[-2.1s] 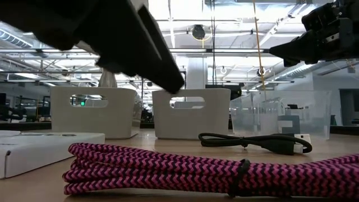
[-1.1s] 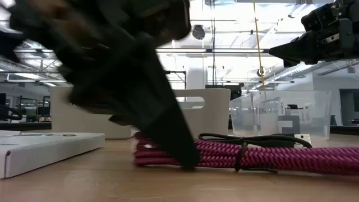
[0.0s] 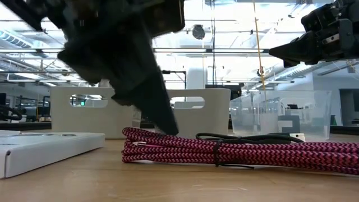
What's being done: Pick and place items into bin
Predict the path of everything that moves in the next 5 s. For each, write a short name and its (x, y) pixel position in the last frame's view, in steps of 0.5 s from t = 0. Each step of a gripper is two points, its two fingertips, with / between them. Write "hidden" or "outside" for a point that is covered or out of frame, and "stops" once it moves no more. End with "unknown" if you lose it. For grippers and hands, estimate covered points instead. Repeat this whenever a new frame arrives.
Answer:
pink braided cable bundle: (240, 151) (240, 151) (245, 150) (240, 37) (198, 22) (187, 49) (186, 77) (184, 106) (184, 108) (184, 110) (184, 112)
robot's left gripper: (179, 123)/(172, 114) (185, 124)/(173, 118) (175, 152)/(169, 153) (192, 49)/(191, 45) (175, 13)/(176, 11) (173, 75)/(175, 73) (171, 87)/(172, 86) (174, 97)/(176, 96) (171, 99)/(179, 93) (177, 34)/(176, 20) outside

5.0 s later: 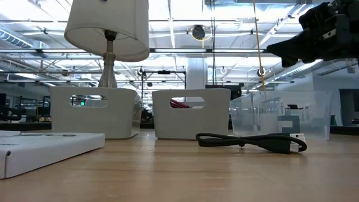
black USB cable: (251, 143) (251, 143) (251, 143) (251, 143) (251, 143) (251, 143) (251, 143) (246, 143) (229, 32) (216, 63) (206, 93)
robot's left gripper: outside (110, 26)/(110, 26) (108, 39)/(108, 38) (109, 45)/(107, 45) (110, 30)/(110, 29) (110, 31)/(110, 31) stops
robot's right gripper: (268, 49)/(268, 49) (266, 49)/(266, 49) (260, 21)/(260, 21) outside (258, 46)/(243, 57) (257, 112)/(239, 113) (258, 159)/(245, 151) (262, 161)/(259, 160) (220, 16)/(218, 17) (212, 53)/(210, 53) (203, 98)/(201, 97)

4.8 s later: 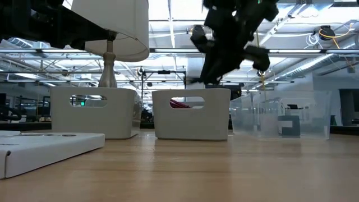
black USB cable: (209, 81) (203, 111) (201, 115) stops
robot's left gripper: (110, 33)/(109, 32) (110, 32)/(109, 32) (110, 33)/(109, 32) (110, 33)/(109, 32) (110, 33)/(109, 32) (110, 32)/(109, 31) (112, 36)/(111, 35) (105, 19)/(102, 17) outside outside outside
robot's right gripper: (205, 82)/(203, 81) (203, 114)/(201, 114) (203, 111)/(197, 108) (202, 66)/(195, 63) (242, 31)/(241, 31) (255, 41)/(255, 41) (255, 59)/(255, 59) (255, 55)/(255, 55) (254, 50)/(254, 50) (254, 48)/(254, 48) (254, 47)/(254, 48)

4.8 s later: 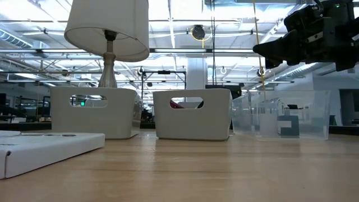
flat white and green box: hidden hidden hidden hidden hidden hidden hidden hidden (104, 20) (129, 49) (108, 74)
robot's left gripper: outside outside outside outside outside outside outside outside (110, 28)/(110, 27) (122, 54)/(122, 54) (101, 76)/(101, 76)

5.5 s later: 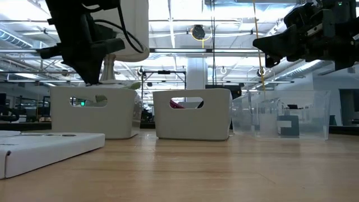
flat white and green box: (107, 91) (103, 91) (100, 77) (108, 63) (115, 82) (107, 93) (96, 106) (95, 108) hidden hidden hidden
robot's left gripper: (95, 90)/(95, 90) (93, 92)/(93, 92) (100, 72)/(100, 72) (118, 54)/(117, 54) (134, 74)/(133, 74) (128, 81)/(127, 81) (116, 97)/(116, 97) (120, 98)/(115, 99) (131, 75)/(121, 80) (110, 23)/(102, 22) (64, 44)/(51, 34)

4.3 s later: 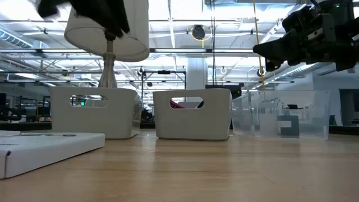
robot's left gripper: (130, 32)/(124, 36) (90, 25)/(83, 17) (2, 94)/outside (26, 105)/(29, 100) (31, 106)/(26, 102) outside (45, 104)/(24, 108) (59, 104)/(43, 109) outside (10, 113)/(23, 108) outside/(11, 113)

